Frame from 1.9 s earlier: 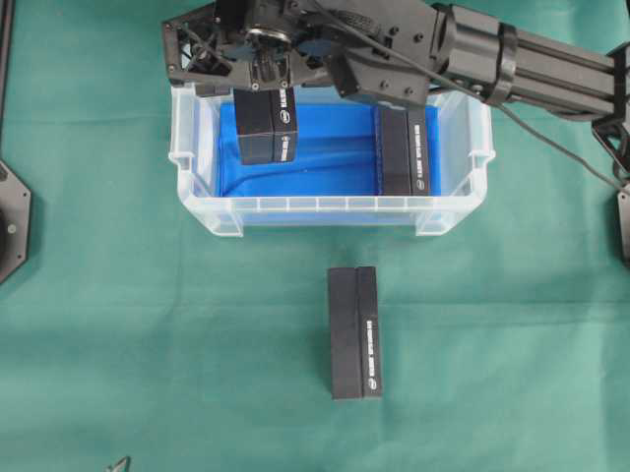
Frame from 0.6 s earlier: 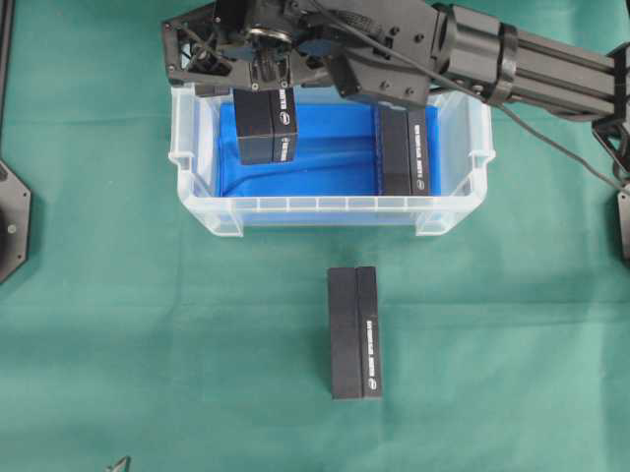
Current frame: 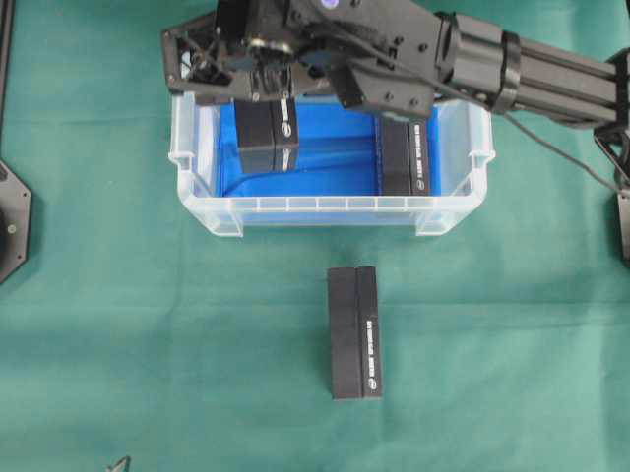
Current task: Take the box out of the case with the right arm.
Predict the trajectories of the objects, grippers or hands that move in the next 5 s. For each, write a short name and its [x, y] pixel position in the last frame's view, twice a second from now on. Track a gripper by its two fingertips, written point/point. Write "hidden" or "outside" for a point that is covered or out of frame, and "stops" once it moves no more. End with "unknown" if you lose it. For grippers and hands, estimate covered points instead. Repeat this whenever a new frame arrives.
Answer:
black RealSense box: [265, 84] [265, 170] [267, 266] [269, 311] [269, 311] [268, 312] [265, 316] [261, 324] [261, 333] stops
robot's right gripper: [232, 81]/[295, 83] [226, 170]/[291, 173] [236, 295]/[303, 297] [238, 302]/[306, 304] [238, 302]/[305, 304] [238, 302]/[305, 304] [238, 308]/[299, 309] [239, 316]/[292, 318] [238, 328]/[289, 330] [228, 329]/[297, 333] [230, 329]/[298, 333]

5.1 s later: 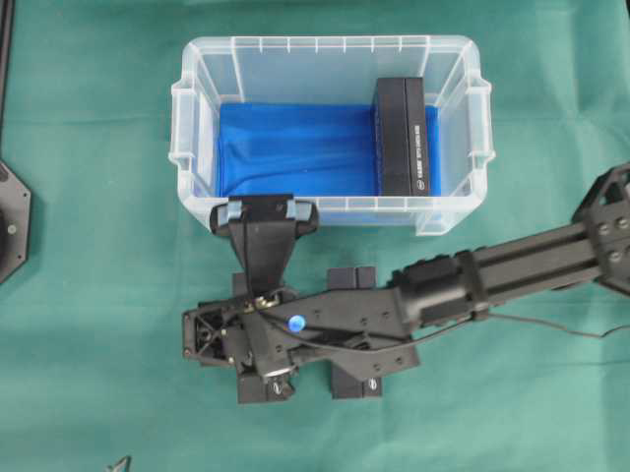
robot's right gripper: [234, 323]/[304, 327] [230, 307]/[306, 309] [272, 309]/[350, 309] [374, 295]/[454, 296] [509, 298]/[590, 304] [542, 293]/[623, 300] [547, 203]/[627, 205] [552, 118]/[628, 119] [551, 116]/[627, 117] [544, 115]/[620, 118] [422, 112]/[495, 111]

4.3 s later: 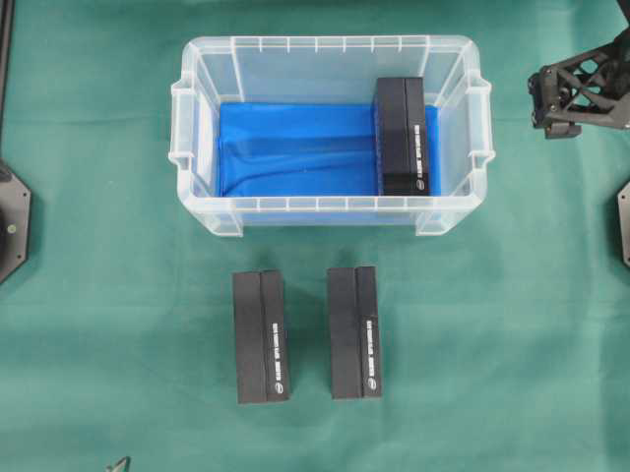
robot's right gripper: [551, 116]/[627, 118] [477, 111]/[551, 112] [375, 117]/[447, 114] [377, 119]/[450, 116] [380, 121]/[452, 117] [379, 120]/[451, 117] [379, 119]/[451, 115] [379, 123]/[449, 119] [379, 129]/[444, 125] [368, 138]/[432, 135] [367, 138]/[413, 137]

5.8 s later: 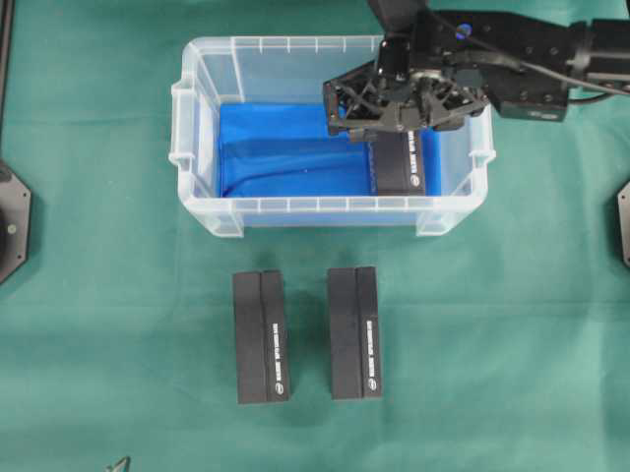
black RealSense box: [396, 130] [408, 114] [420, 98] [432, 82] [432, 82] [433, 99] [436, 142] [439, 185] [458, 283] [468, 324] [456, 336]
robot's right gripper: [370, 124]/[419, 122] [395, 81]/[453, 81] [406, 62]/[468, 62] [407, 62]/[469, 62] [407, 61]/[469, 61] [407, 61]/[469, 61] [405, 69]/[467, 69] [407, 152]/[470, 150] [433, 281]/[499, 280] [441, 304]/[507, 302] [432, 318]/[494, 316]

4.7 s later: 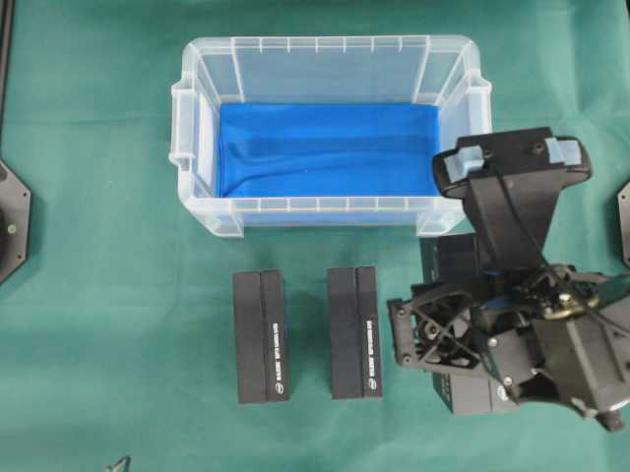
black RealSense box: [469, 324] [448, 344] [444, 348] [441, 350] [448, 347] [448, 336] stops
robot's right gripper: [442, 303]/[508, 302] [426, 327]/[483, 326] [426, 331]/[476, 331] [423, 335]/[473, 335] [424, 330]/[489, 332] [421, 331]/[489, 333] [446, 307]/[524, 310] [454, 293]/[534, 296] [532, 280]/[612, 287] [551, 255]/[628, 261] [553, 152]/outside

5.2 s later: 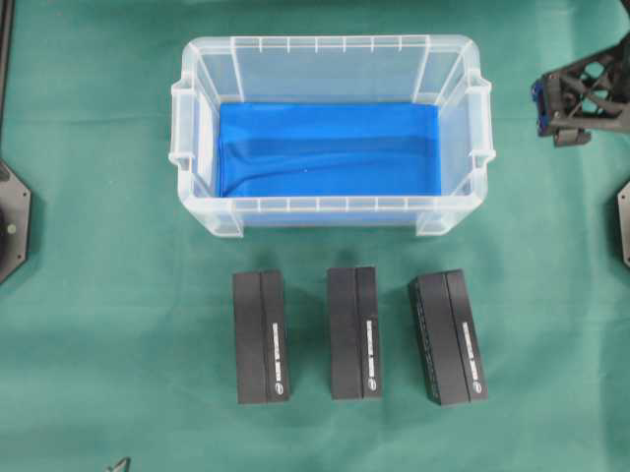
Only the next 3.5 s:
robot's right gripper: [561, 123]/outside [562, 102]/outside stops

